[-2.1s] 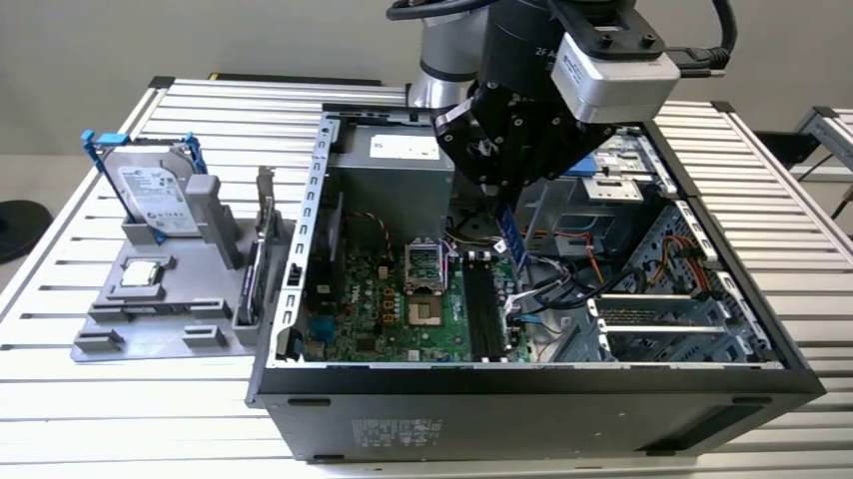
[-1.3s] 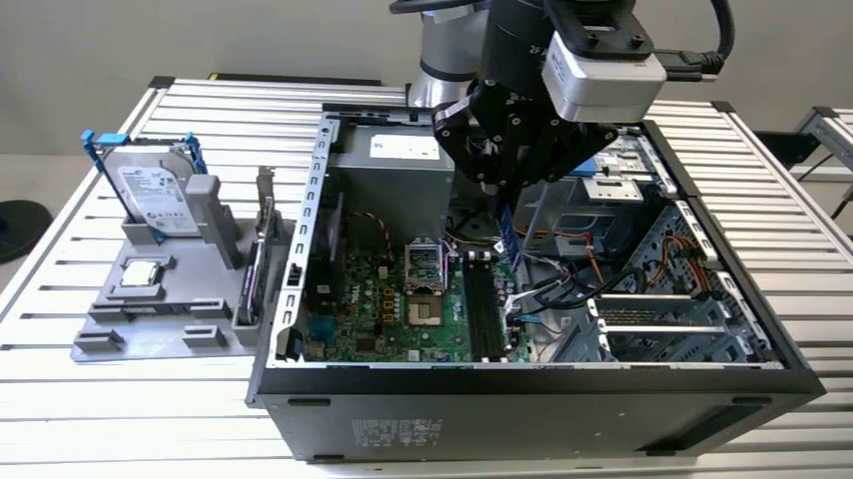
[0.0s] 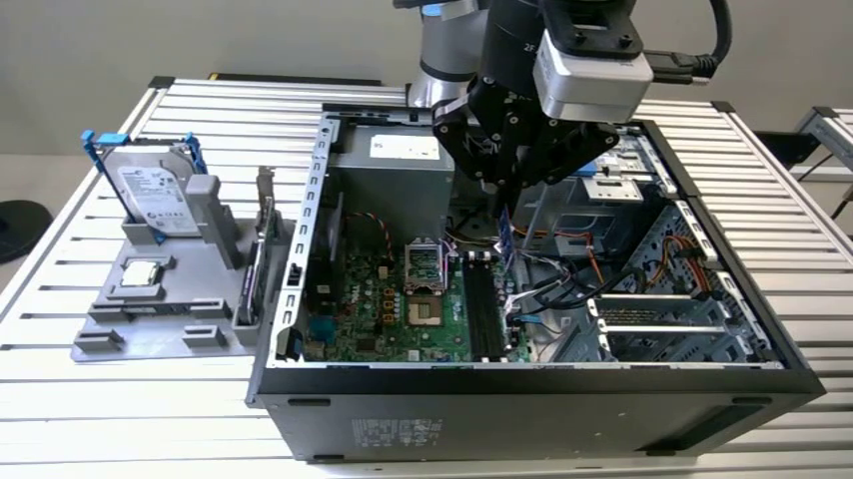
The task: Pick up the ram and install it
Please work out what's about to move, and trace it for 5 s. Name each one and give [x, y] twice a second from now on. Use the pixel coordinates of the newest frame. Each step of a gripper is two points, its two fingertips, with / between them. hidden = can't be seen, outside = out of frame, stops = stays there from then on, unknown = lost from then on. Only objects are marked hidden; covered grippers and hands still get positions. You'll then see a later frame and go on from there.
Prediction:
blue RAM stick: [498, 213] [498, 213] [498, 214] [498, 216] [498, 218] [498, 220] [498, 222] [500, 224] [502, 226] stops

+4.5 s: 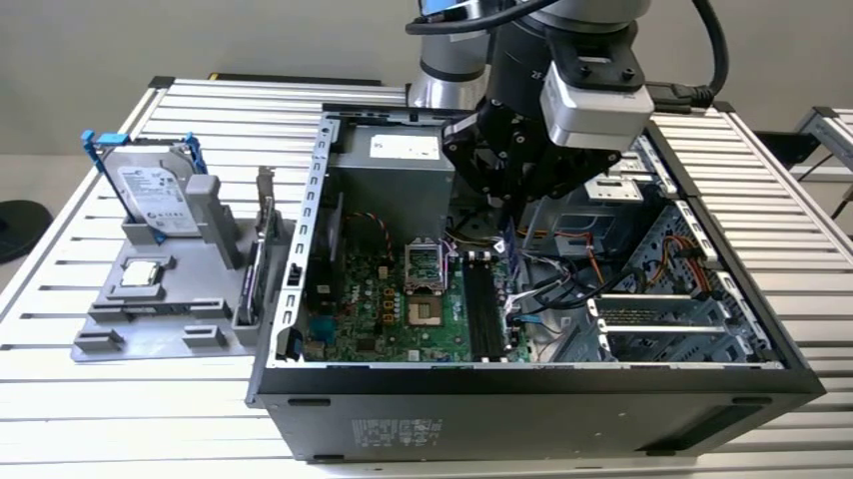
blue RAM stick: [504, 228] [506, 229] [508, 231] [510, 233] [511, 234] [512, 236] [513, 237] [513, 239] stops
gripper: [504, 222]/[504, 222] [506, 223]/[506, 223] [507, 224]/[507, 224] [508, 225]/[508, 225] [510, 227]/[510, 227] [510, 229]/[510, 229] [511, 230]/[511, 230] [512, 232]/[512, 232] stops

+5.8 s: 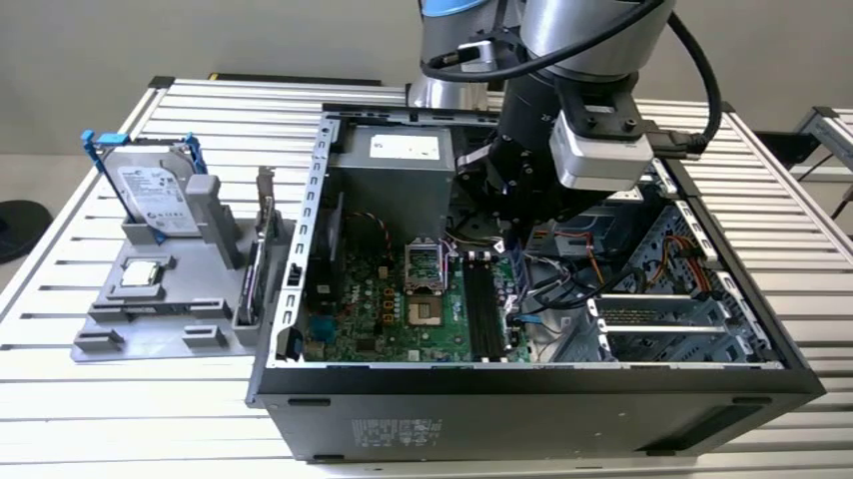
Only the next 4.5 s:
blue RAM stick: [512, 249] [511, 251] [511, 253] [510, 255] [510, 257] [509, 259] [508, 261] stops
gripper: [512, 242]/[512, 242] [511, 244]/[511, 244] [511, 246]/[511, 246] [510, 248]/[510, 248] [510, 250]/[510, 250] [509, 252]/[509, 252] [508, 253]/[508, 253] stops

